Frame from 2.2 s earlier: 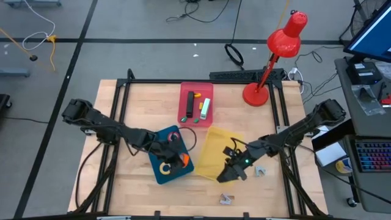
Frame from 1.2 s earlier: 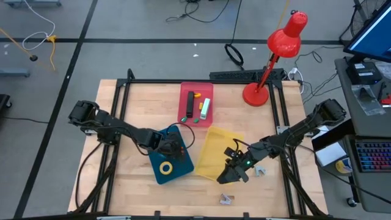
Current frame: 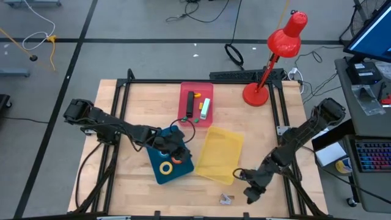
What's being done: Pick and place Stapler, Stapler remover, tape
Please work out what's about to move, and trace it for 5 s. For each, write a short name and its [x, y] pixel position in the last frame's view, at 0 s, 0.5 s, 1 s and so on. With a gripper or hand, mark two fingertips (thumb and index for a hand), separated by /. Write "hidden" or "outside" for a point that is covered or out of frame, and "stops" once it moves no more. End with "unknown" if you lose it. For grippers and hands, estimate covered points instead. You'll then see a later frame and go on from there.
light blue staple remover: hidden [260, 171] hidden hidden hidden hidden [225, 147] [223, 147] [222, 148] [221, 151] [221, 152]
robot's left gripper: [187, 153]/[192, 156] [201, 156]/[203, 160] [201, 160]/[201, 166] [201, 160]/[201, 166] [201, 160]/[201, 166] [199, 163]/[199, 169] [199, 162]/[199, 168] [199, 167]/[197, 175] [198, 170]/[196, 178] [195, 178]/[191, 187] [184, 170]/[180, 178]
robot's right gripper: [247, 205]/[249, 203] [257, 184]/[261, 182] [262, 176]/[265, 174] [260, 175]/[264, 173] [262, 174]/[263, 174] [249, 176]/[249, 176] [229, 150]/[229, 150] [224, 145]/[225, 144] [222, 146]/[224, 145] [216, 155]/[217, 153] [227, 189]/[227, 187]

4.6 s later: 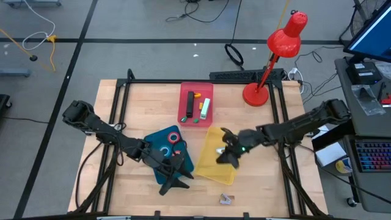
robot's left gripper: [194, 179]/[191, 188] [177, 167]/[173, 175] [155, 154]/[150, 162] [152, 148]/[148, 157] stops
robot's right gripper: [216, 161]/[216, 160] [231, 193]/[230, 192] [228, 186]/[227, 185] [229, 188]/[229, 187] [228, 208]/[228, 206] [229, 212]/[230, 211] [227, 204]/[228, 202] [224, 202]/[225, 200] [222, 202]/[223, 200] [218, 206]/[219, 205] [218, 206]/[219, 205]

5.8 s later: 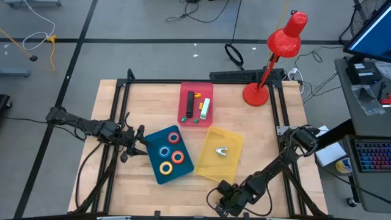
lilac staple remover: [224, 201] [224, 202] [224, 202] [224, 202] [224, 202] [224, 202] [224, 202] [224, 202] [222, 207] [220, 215] [214, 189]
robot's right gripper: [219, 203]/[220, 203] [221, 204]/[221, 204] [220, 202]/[220, 202] [235, 205]/[235, 205] [228, 203]/[233, 200] [227, 198]/[232, 196] [223, 201]/[228, 199] [222, 200]/[227, 197] [223, 198]/[225, 198] [223, 210]/[223, 210] [216, 185]/[216, 185]

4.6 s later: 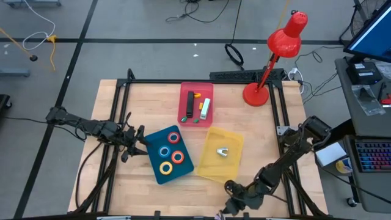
lilac staple remover: [220, 216] [216, 184] [220, 165] [220, 170] stops
robot's left gripper: [153, 147]/[149, 155] [153, 147]/[149, 154] [153, 147]/[149, 154] [153, 147]/[149, 154] [153, 147]/[149, 154] [153, 147]/[149, 154] [153, 146]/[148, 154] [153, 144]/[150, 151] [153, 141]/[150, 149] [155, 138]/[152, 146] [156, 132]/[154, 140]
robot's right gripper: [223, 214]/[223, 214] [217, 172]/[217, 172] [218, 159]/[218, 159] [219, 165]/[220, 164] [217, 165]/[218, 163] [233, 169]/[232, 168] [245, 164]/[245, 163] [257, 148]/[256, 147] [261, 136]/[260, 135] [250, 143]/[250, 142] [249, 140]/[249, 140]

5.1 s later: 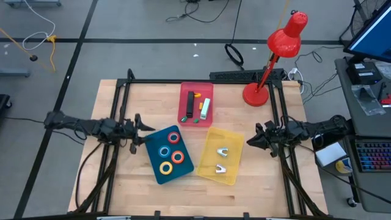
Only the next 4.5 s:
human hand: outside outside outside outside outside outside [374, 189]/[356, 186] [371, 188]/[353, 187] [368, 188]/[350, 189] [366, 188]/[348, 190]

